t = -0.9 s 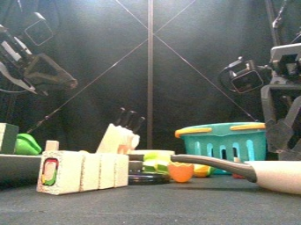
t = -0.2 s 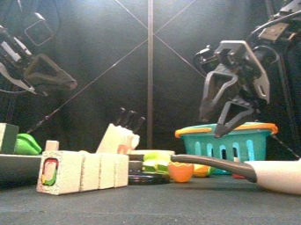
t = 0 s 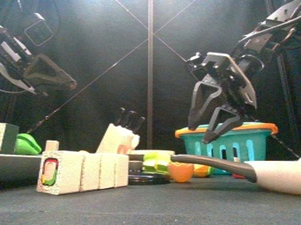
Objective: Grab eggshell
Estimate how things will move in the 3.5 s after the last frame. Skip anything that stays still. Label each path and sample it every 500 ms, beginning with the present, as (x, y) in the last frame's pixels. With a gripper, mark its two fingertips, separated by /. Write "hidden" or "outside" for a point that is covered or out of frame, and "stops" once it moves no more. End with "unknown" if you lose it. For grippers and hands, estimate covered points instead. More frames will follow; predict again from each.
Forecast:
orange eggshell half: (181, 172) (181, 172) (181, 172) (178, 170) (176, 169) (175, 167) (176, 166) (177, 165)
right gripper: (205, 142)/(191, 130) (195, 165)/(179, 155) (191, 174)/(179, 165) (187, 170)/(178, 163) (184, 167)/(176, 161) (182, 164)/(176, 160) (183, 164)/(179, 161) (183, 164)/(180, 162)

